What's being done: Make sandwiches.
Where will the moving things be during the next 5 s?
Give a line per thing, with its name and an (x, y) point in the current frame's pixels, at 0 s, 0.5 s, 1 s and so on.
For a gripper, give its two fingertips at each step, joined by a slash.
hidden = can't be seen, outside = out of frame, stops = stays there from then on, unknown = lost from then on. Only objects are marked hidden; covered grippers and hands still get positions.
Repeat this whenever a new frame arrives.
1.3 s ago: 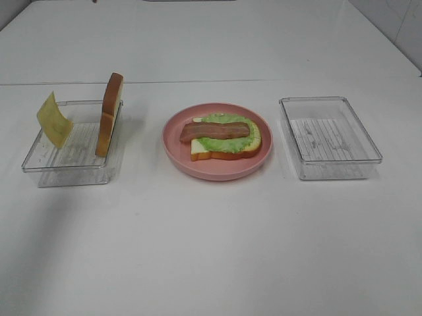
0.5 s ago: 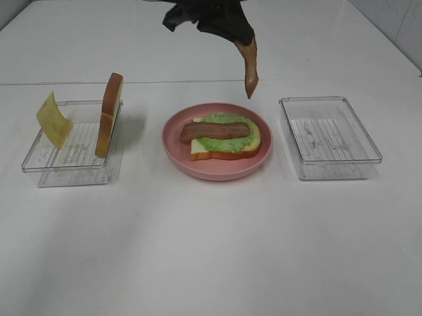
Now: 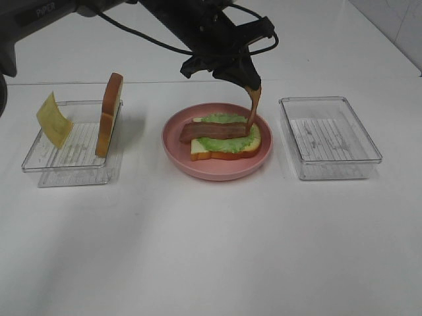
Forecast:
bacon strip: (253, 107) (244, 113) (236, 119) (228, 124) (224, 127) stops
black robot gripper: (253, 90)/(258, 89) (239, 97)/(243, 96) (224, 104)/(229, 103) (211, 109)/(218, 110) (198, 110)/(222, 111) (181, 98)/(225, 102) (156, 56)/(212, 65) outside (0, 47)/(42, 49) (1, 75)/(53, 78) (6, 106)/(64, 109)

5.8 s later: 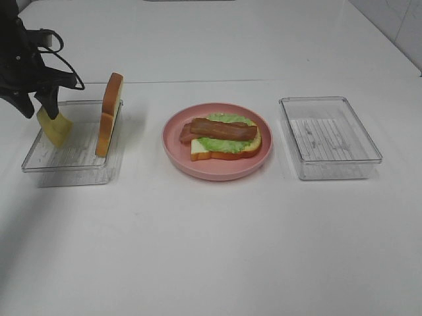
yellow cheese slice: (54, 120) (53, 120) (52, 117) (47, 92) (67, 58) (137, 44) (206, 46) (238, 90) (245, 117) (240, 123) (233, 125)
black robot gripper: (30, 118)/(53, 120) (37, 116)/(49, 118) (41, 111)/(46, 113) (35, 86)/(40, 88) (55, 50)/(60, 52) (125, 35)/(131, 37) (196, 38)/(201, 39) (231, 85)/(236, 86) (235, 112)/(240, 114) (226, 119)/(230, 121) (203, 113)/(227, 115)

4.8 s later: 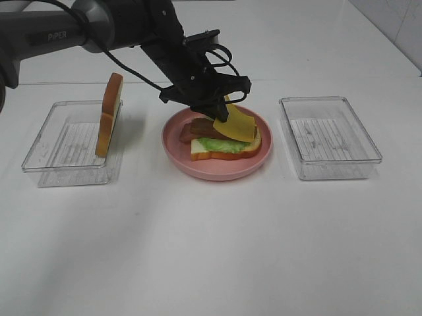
yellow cheese slice: (235, 122) (230, 130) stops
white bread slice: (109, 115) (109, 115) (109, 115) (109, 115) (109, 115) (107, 115) (106, 116) (104, 116) (101, 111) (97, 64) (151, 46)
black robot gripper: (220, 120)/(224, 122) (179, 102)/(231, 105) (177, 55)/(233, 57) (115, 53)/(175, 54) (79, 59)/(137, 59) (84, 77)/(128, 78) (89, 94)/(119, 96) (95, 105)/(111, 107) (97, 101)/(108, 103) (90, 48)/(102, 50) (139, 32)/(151, 31)

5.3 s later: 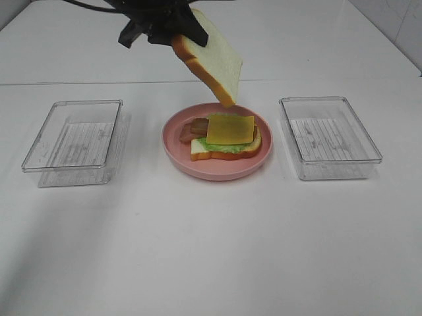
white bread slice: (208, 57) (236, 91) (237, 101) (238, 112) (236, 120) (233, 124) stops
black robot gripper: (193, 50)/(204, 46) (223, 85)/(233, 81) (219, 98)/(240, 88) (215, 110)/(246, 95) (195, 110)/(236, 96) (154, 78)/(203, 73) (85, 43)/(140, 43) (15, 36)/(73, 36) outside outside outside

